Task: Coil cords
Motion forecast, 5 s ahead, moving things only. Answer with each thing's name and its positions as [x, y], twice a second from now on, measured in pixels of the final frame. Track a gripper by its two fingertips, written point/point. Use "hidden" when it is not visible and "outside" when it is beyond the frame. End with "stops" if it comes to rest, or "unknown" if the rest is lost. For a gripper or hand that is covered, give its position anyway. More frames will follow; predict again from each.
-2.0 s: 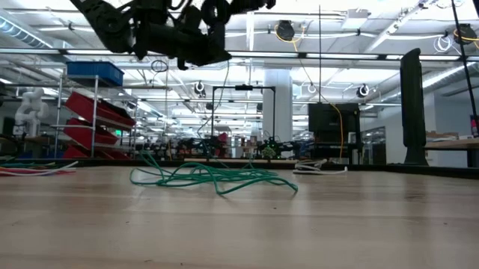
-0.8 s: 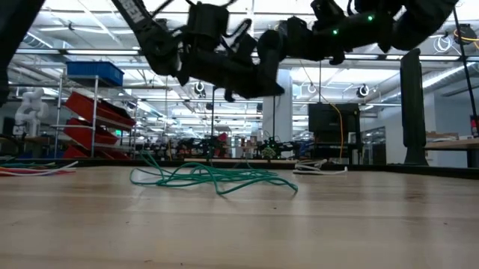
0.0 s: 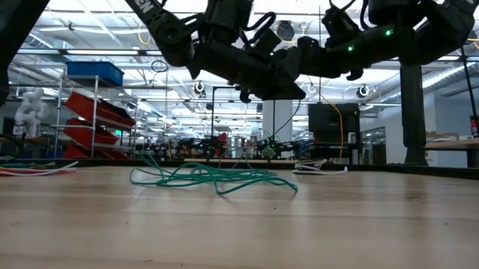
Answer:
black spool: [283, 66] [284, 72] [287, 74] [288, 75] [288, 79] [284, 88] [274, 99] [274, 102] [273, 101] [272, 97] [266, 75]
robot's left gripper: [304, 95]/[304, 95] [305, 106]/[305, 106] [309, 107]/[309, 107] [307, 115]/[307, 115] [312, 111]/[312, 111] [316, 108]/[316, 108] [291, 104]/[291, 104] [273, 87]/[273, 87] [255, 82]/[255, 82] [241, 102]/[241, 102] [256, 108]/[256, 108]
robot's right gripper: [297, 70]/[297, 70] [293, 78]/[293, 78] [288, 81]/[288, 81] [282, 76]/[282, 76] [284, 80]/[284, 80] [286, 92]/[286, 92] [288, 102]/[288, 102] [286, 106]/[286, 106] [288, 111]/[288, 111] [285, 102]/[285, 102] [279, 83]/[279, 83]

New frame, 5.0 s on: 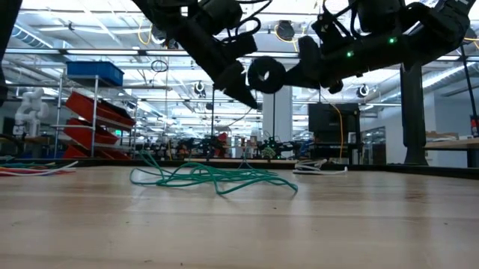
black spool: [266, 75] [269, 51] [272, 43] [274, 35] [275, 32] [275, 31] [275, 32] [276, 33] [276, 38] [276, 44] [274, 47]
robot's left gripper: [256, 108]/[256, 108] [276, 87]/[276, 87] [274, 78]/[274, 77] [275, 83]/[276, 82] [277, 84]/[278, 84] [277, 85]/[278, 84] [272, 95]/[275, 94] [273, 132]/[277, 132] [268, 142]/[272, 143] [256, 136]/[261, 139] [247, 135]/[253, 137]
robot's right gripper: [279, 83]/[279, 83] [279, 61]/[279, 61] [282, 51]/[282, 51] [282, 46]/[282, 46] [283, 42]/[283, 42] [283, 42]/[283, 42] [283, 42]/[283, 42] [284, 43]/[284, 43] [285, 48]/[285, 48] [285, 55]/[285, 55] [283, 56]/[283, 56]

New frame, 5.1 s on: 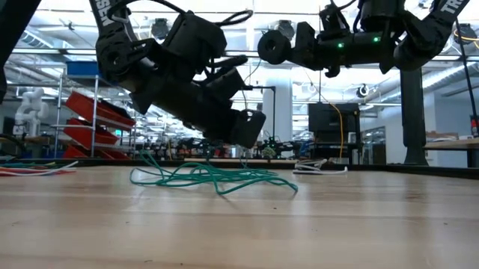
green cord: [216, 167] [216, 167] [216, 167] [216, 167] [217, 167] [219, 168] [223, 169] [226, 169] stops
black spool: [274, 47] [273, 50] [273, 50] [273, 51] [272, 52] [272, 54] [273, 58] [273, 69] [273, 68] [276, 66] [279, 64]
robot's left gripper: [247, 138]/[253, 140] [245, 136]/[250, 138] [237, 141]/[243, 143] [240, 136]/[241, 136] [253, 128]/[253, 128] [280, 125]/[280, 125] [307, 142]/[307, 142] [305, 139]/[305, 139] [288, 140]/[288, 140] [280, 144]/[282, 144] [255, 150]/[259, 149]
robot's right gripper: [283, 56]/[283, 56] [282, 59]/[282, 59] [282, 59]/[282, 59] [282, 60]/[282, 60] [282, 61]/[282, 61] [282, 62]/[282, 62] [283, 63]/[283, 63] [283, 75]/[283, 75] [283, 78]/[283, 78] [287, 72]/[287, 72] [290, 70]/[290, 70]

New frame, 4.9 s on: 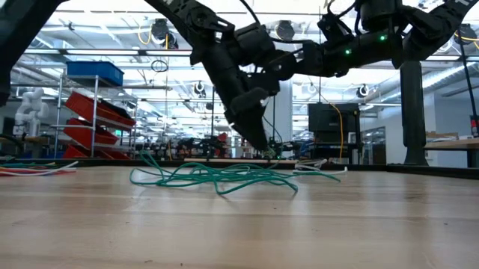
black spool: [279, 64] [280, 61] [280, 58] [280, 57] [280, 58] [285, 41] [292, 19] [295, 8] [296, 5] [296, 1] [296, 0]
robot's left gripper: [261, 150]/[265, 150] [257, 110]/[262, 109] [254, 114]/[263, 113] [258, 112]/[265, 110] [260, 124]/[266, 124] [250, 130]/[256, 132] [271, 95]/[276, 92] [260, 74]/[264, 70] [263, 59]/[267, 53] [273, 73]/[278, 66] [273, 70]/[278, 64]
robot's right gripper: [290, 69]/[290, 69] [290, 67]/[290, 67] [290, 65]/[290, 65] [290, 63]/[290, 63] [290, 64]/[290, 64] [289, 63]/[289, 63] [295, 32]/[295, 32] [305, 14]/[305, 14] [304, 2]/[304, 2] stops

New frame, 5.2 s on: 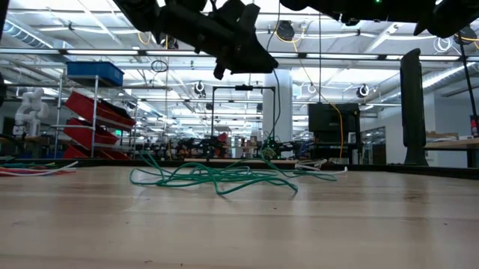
black spool: [296, 0] [293, 2] [282, 15] [277, 44] [271, 64] [270, 73] [273, 63] [287, 38] [282, 26] [279, 19] [278, 19]
robot's left gripper: [273, 70]/[277, 65] [270, 71]/[270, 71] [285, 93]/[285, 93] [286, 95]/[286, 95] [270, 112]/[270, 112] [271, 118]/[271, 118] [278, 106]/[278, 106] [292, 56]/[292, 56] [285, 69]/[285, 69] [278, 81]/[278, 81] [255, 78]/[255, 78]
robot's right gripper: [304, 2]/[304, 2] [303, 3]/[303, 3] [290, 20]/[290, 20] [285, 54]/[285, 54] [280, 68]/[280, 68] [280, 77]/[280, 77] [281, 71]/[281, 71] [294, 52]/[294, 52] [285, 32]/[285, 32] stops

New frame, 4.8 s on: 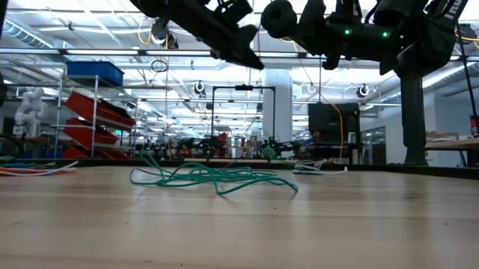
black spool: [278, 19] [278, 19] [278, 19] [278, 18] [278, 18] [278, 20] [278, 25] [277, 34] [275, 44] [275, 46] [274, 55]
robot's left gripper: [263, 67]/[263, 67] [263, 64]/[263, 64] [267, 42]/[267, 42] [262, 30]/[262, 30] [244, 44]/[244, 44] [263, 63]/[263, 63] [282, 65]/[282, 65] [291, 76]/[291, 76] [289, 65]/[289, 65] [276, 53]/[276, 53] [275, 43]/[275, 43]
robot's right gripper: [285, 31]/[285, 31] [285, 31]/[285, 31] [285, 31]/[285, 31] [285, 31]/[285, 31] [285, 31]/[285, 31] [285, 29]/[285, 29] [287, 37]/[287, 37] [285, 47]/[285, 47] [283, 53]/[283, 53] [283, 56]/[283, 56] [283, 63]/[283, 63]

